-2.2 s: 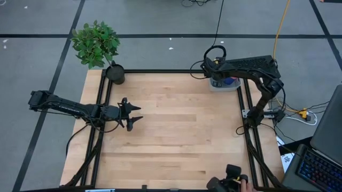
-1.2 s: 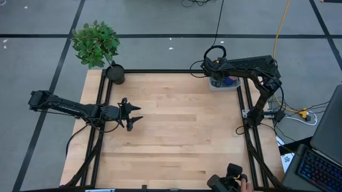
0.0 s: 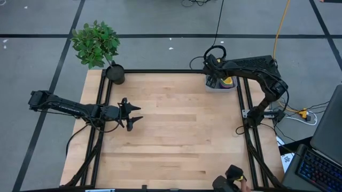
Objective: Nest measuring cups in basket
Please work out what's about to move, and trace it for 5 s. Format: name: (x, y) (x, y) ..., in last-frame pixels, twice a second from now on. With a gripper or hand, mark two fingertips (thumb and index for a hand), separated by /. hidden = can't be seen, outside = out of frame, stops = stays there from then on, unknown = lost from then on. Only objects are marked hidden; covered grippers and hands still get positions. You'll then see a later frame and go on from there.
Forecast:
human hand: (235, 182)/(243, 178) (257, 190)/(262, 184) outside (239, 191)/(245, 188) outside outside outside (229, 189)/(235, 185) (229, 191)/(235, 188) outside outside
robot's right gripper: (211, 76)/(214, 70) (223, 69)/(228, 64) (226, 72)/(231, 67) (205, 79)/(209, 73) (198, 85)/(200, 81) (202, 86)/(202, 86) (203, 84)/(203, 84) (205, 79)/(205, 79) (205, 78)/(205, 78) (205, 77)/(205, 77) (208, 95)/(208, 95)

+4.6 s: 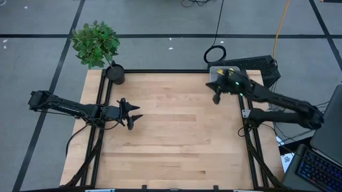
robot's left gripper: (140, 108)/(143, 115) (142, 105)/(144, 113) (136, 105)/(138, 113) (133, 106)/(135, 114) (131, 106)/(133, 113) (133, 112)/(133, 113) (133, 117)/(133, 117) (134, 115)/(134, 115) (135, 113)/(135, 113) stops
robot's right gripper: (206, 82)/(206, 82) (208, 98)/(208, 98) (211, 105)/(211, 105) (210, 112)/(210, 112) (211, 118)/(211, 118) (212, 119)/(212, 119) (216, 119)/(216, 119) stops

